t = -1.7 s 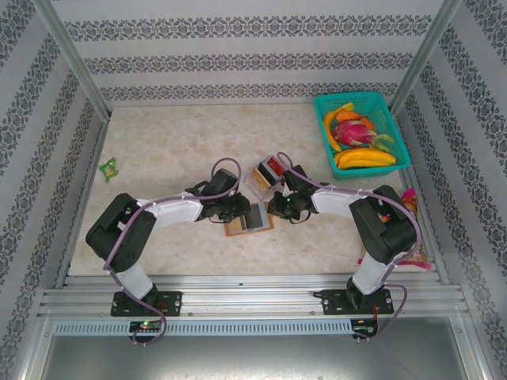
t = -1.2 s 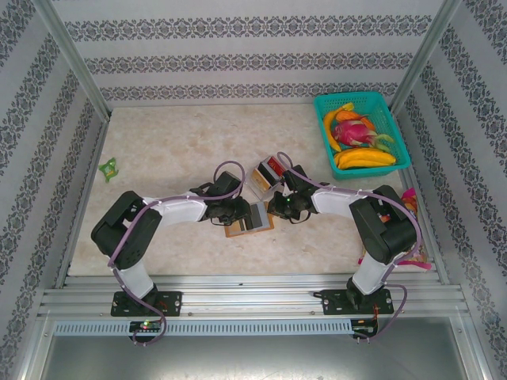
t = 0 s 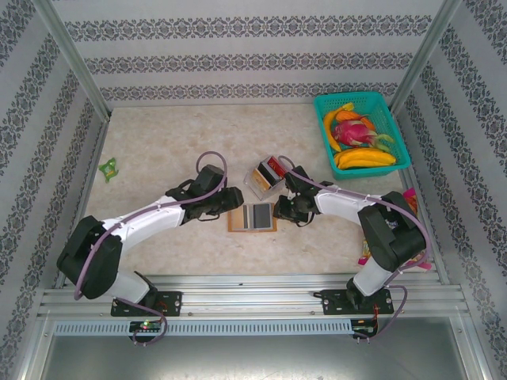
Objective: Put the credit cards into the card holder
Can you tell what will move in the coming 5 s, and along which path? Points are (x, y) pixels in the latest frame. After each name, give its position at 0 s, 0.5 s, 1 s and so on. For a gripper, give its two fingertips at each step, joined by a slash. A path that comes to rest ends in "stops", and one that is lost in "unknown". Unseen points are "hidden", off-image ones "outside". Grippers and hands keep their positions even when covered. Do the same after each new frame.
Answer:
robot's left gripper: (227, 204)/(240, 199) (228, 220)/(241, 215) (236, 213)/(236, 213) (234, 213)/(235, 213) (234, 213)/(235, 213) (232, 215)/(233, 215) (228, 216)/(229, 215) (228, 215)/(228, 215) (227, 214)/(228, 214) (241, 209)/(248, 209) (254, 219)/(263, 217)
robot's right gripper: (277, 215)/(283, 217) (276, 217)/(282, 218) (280, 215)/(282, 215) (284, 210)/(289, 211) (272, 210)/(272, 211) (280, 210)/(281, 211) (283, 206)/(292, 208) (265, 207)/(278, 207) (281, 210)/(281, 210) (274, 211)/(275, 211) (278, 212)/(279, 212)

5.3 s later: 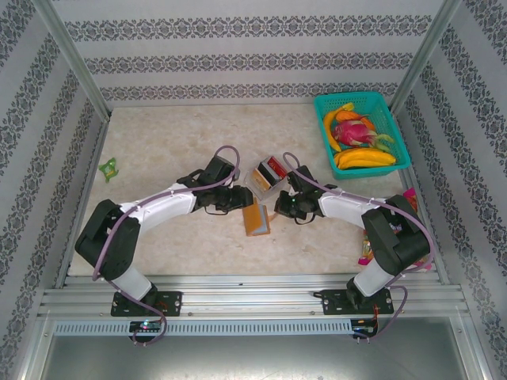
robot's left gripper: (242, 205)/(252, 203) (237, 217)/(245, 215) (242, 222)/(250, 220) stops
robot's right gripper: (278, 210)/(278, 210) (278, 209)/(278, 209) (277, 209)/(278, 209) (264, 212)/(267, 213) (260, 210)/(267, 213) (270, 210)/(271, 210) (269, 216)/(270, 216) (266, 218)/(267, 219) (263, 217)/(264, 218) (265, 217)/(266, 217) (262, 209)/(263, 210)

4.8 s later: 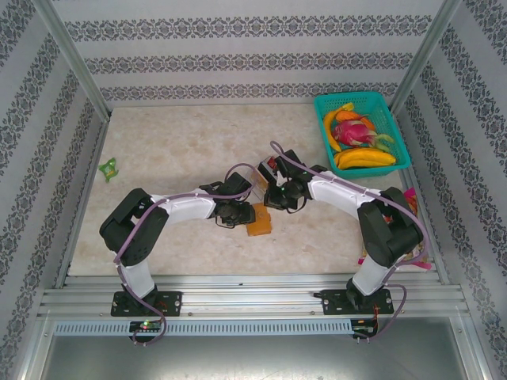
robot's left gripper: (245, 221)/(252, 220) (245, 221)/(252, 220) (245, 221)/(252, 220) (245, 221)/(252, 221) (241, 221)/(250, 220) (178, 191)/(203, 184) (198, 203)/(216, 199) (236, 215)/(250, 214) (243, 219)/(253, 218) (243, 220)/(250, 219) (219, 197)/(240, 197)
robot's right gripper: (266, 205)/(267, 206) (262, 213)/(263, 213) (262, 215)/(262, 215) (262, 217)/(262, 217) (262, 214)/(263, 214) (319, 170)/(347, 174) (275, 199)/(279, 199) (262, 212)/(263, 213) (261, 215)/(261, 215) (257, 216)/(257, 216) (284, 170)/(305, 170)

